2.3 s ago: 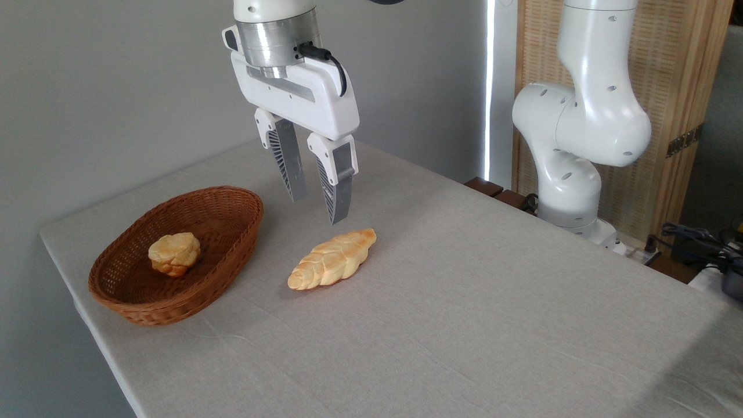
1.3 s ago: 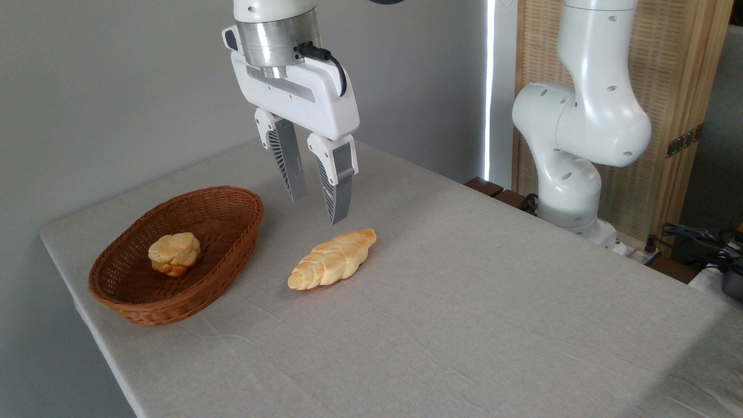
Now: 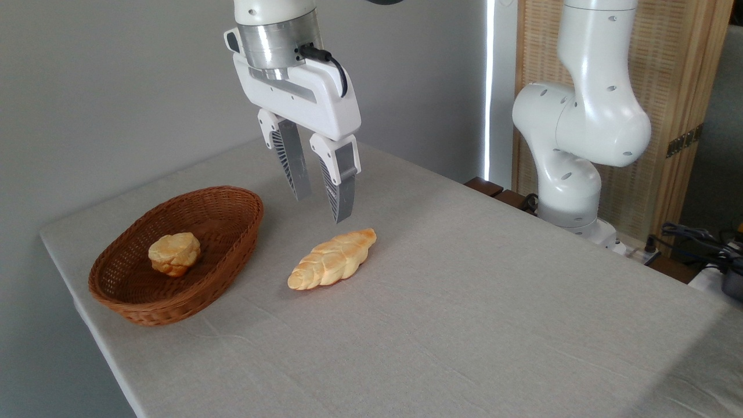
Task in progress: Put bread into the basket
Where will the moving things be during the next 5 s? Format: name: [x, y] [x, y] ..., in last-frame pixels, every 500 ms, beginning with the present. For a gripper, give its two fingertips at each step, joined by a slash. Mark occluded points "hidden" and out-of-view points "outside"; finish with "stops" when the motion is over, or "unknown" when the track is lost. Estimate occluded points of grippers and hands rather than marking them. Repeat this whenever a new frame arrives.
long braided bread: [333, 259] [333, 259] [333, 259] [333, 259] [333, 259] [333, 259] [332, 260] [301, 243] [237, 228] [164, 222] [150, 236]
robot gripper: [304, 200]/[344, 222] [310, 219]/[346, 243] [311, 241]/[345, 264] [308, 248]/[339, 272] [311, 252]/[342, 274] [313, 255]/[346, 278] [318, 258]/[341, 272] [287, 239]/[311, 253] [222, 223]/[250, 236] [147, 217]/[180, 230] [132, 233]/[171, 248]

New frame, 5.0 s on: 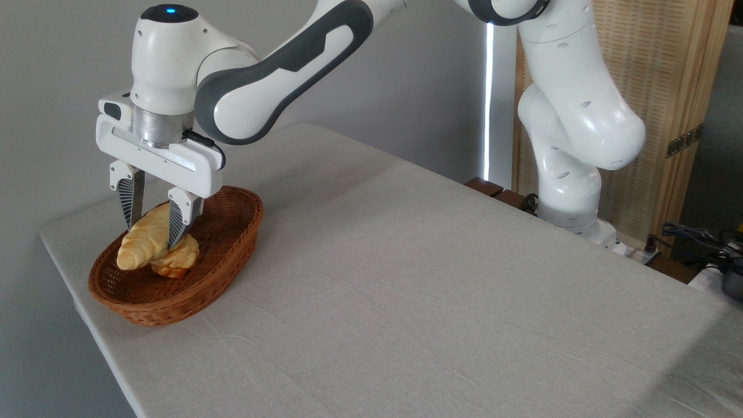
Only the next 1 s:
long braided bread: [150, 236] [138, 245] [136, 247]
robot gripper: [132, 233]/[171, 248] [122, 206]/[168, 226] [197, 182]/[239, 203]

